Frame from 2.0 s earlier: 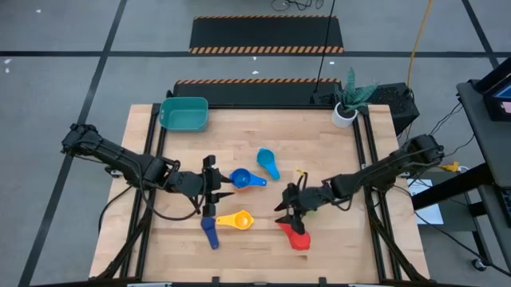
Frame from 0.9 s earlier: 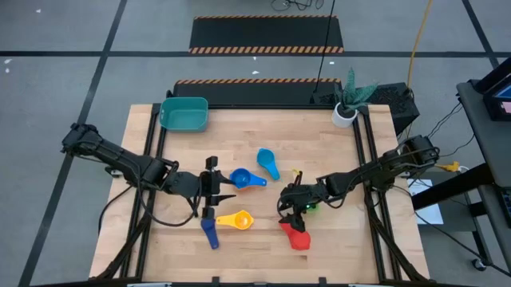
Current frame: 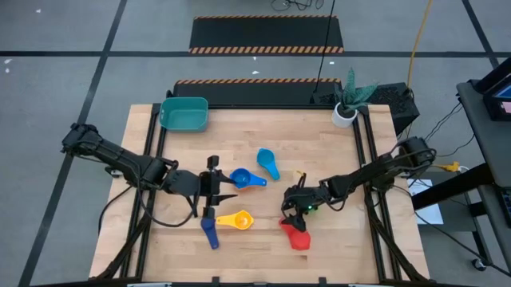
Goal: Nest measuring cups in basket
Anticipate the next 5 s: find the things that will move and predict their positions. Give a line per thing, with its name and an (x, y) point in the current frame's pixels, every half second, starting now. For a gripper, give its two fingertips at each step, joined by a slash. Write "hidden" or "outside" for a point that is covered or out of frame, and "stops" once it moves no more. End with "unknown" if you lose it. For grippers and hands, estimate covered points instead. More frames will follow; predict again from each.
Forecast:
red measuring cup: (295, 235) (295, 235) (295, 235) (295, 235) (294, 235) (294, 231) (286, 220) (280, 213) (283, 219) (292, 221) (298, 224)
robot's left gripper: (239, 184)/(238, 195) (237, 184)/(236, 195) (237, 184)/(236, 195) (237, 184)/(236, 195) (237, 184)/(236, 195) (237, 184)/(236, 195) (238, 184)/(237, 195) (242, 187)/(241, 199) (255, 195)/(253, 207) (270, 203)/(268, 222) (283, 206)/(283, 227)
robot's right gripper: (281, 223)/(282, 210) (281, 226)/(282, 215) (284, 228)/(284, 220) (282, 224)/(283, 219) (280, 223)/(280, 223) (278, 219)/(278, 219) (276, 204)/(276, 204) (277, 199)/(277, 199) (288, 203)/(288, 203) (304, 211)/(304, 211) (319, 217)/(319, 217)

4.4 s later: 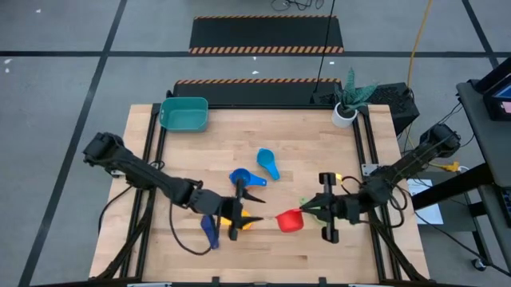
red measuring cup: (291, 221) (297, 223) (301, 225) (300, 224) (299, 223) (297, 220) (290, 210) (260, 171) (260, 174) (259, 177) (258, 183)
robot's left gripper: (266, 203)/(264, 219) (280, 203)/(280, 226) (293, 212)/(293, 231) (293, 212)/(293, 225) (293, 213)/(293, 221) (293, 216)/(293, 217) (279, 200)/(279, 201) (245, 165)/(245, 166) (244, 166)/(245, 167) (244, 170)/(244, 170) (244, 174)/(244, 174)
robot's right gripper: (301, 209)/(301, 209) (318, 216)/(318, 216) (322, 220)/(322, 220) (319, 218)/(319, 218) (316, 216)/(316, 216) (313, 212)/(313, 212) (313, 208)/(315, 200) (297, 194)/(306, 183) (277, 187)/(284, 178) (276, 189)/(281, 182) (274, 191)/(277, 186)

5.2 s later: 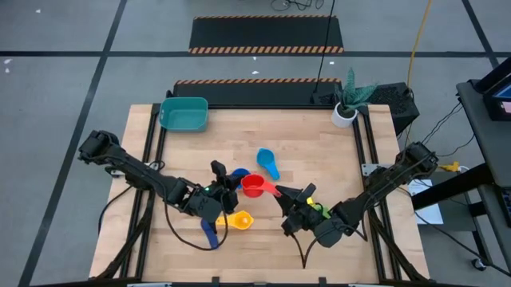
red measuring cup: (258, 186) (258, 186) (258, 186) (255, 184) (249, 181) (243, 172) (241, 171) (242, 175) stops
robot's left gripper: (244, 175)/(244, 176) (244, 176)/(244, 177) (242, 176)/(243, 177) (217, 156)/(220, 164) (210, 158)/(214, 167) (210, 159)/(214, 169) (212, 149)/(215, 158) (217, 144)/(222, 153) stops
robot's right gripper: (274, 192)/(277, 186) (274, 191)/(275, 189) (275, 190)/(275, 190) (274, 189)/(274, 189) (266, 180)/(266, 180) (256, 176)/(256, 176) (257, 162)/(257, 162) (256, 171)/(256, 171) stops

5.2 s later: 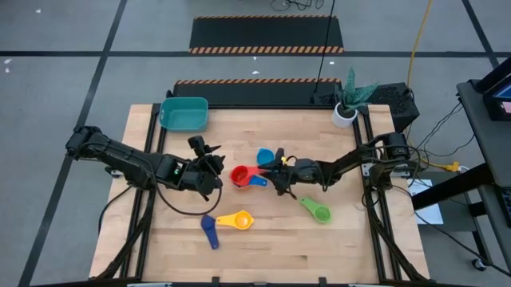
robot's right gripper: (258, 173)/(258, 167) (259, 176)/(258, 170) (258, 178)/(258, 171) (259, 158)/(261, 150) (258, 161)/(258, 160) (258, 165)/(258, 165) (259, 174)/(259, 174) (261, 167)/(261, 167) (262, 176)/(262, 176) (261, 182)/(261, 182) (257, 187)/(258, 182)

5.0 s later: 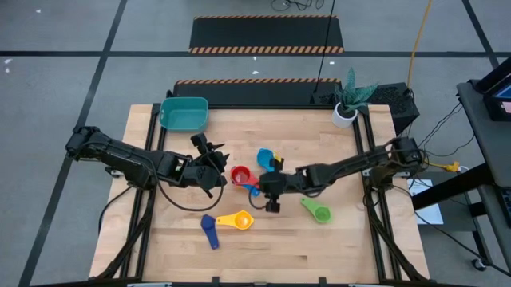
robot's right gripper: (257, 187)/(258, 182) (254, 193)/(261, 174) (252, 194)/(259, 175) (251, 194)/(258, 176) (252, 192)/(257, 178) (254, 190)/(257, 180) (254, 187)/(257, 181) (254, 187)/(258, 177) (268, 178)/(273, 167) (270, 175)/(276, 165) (267, 176)/(276, 163)

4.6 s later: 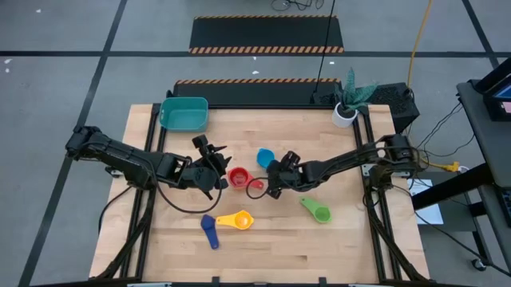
light blue measuring cup: (267, 163) (268, 163) (267, 163) (267, 163) (264, 165) (260, 166) (252, 171) (245, 179) stops
robot's right gripper: (269, 176)/(276, 165) (269, 175)/(277, 162) (272, 175)/(280, 163) (273, 174)/(278, 166) (274, 172)/(277, 167) (270, 173)/(273, 168) (262, 179)/(264, 173) (255, 186)/(257, 180) stops

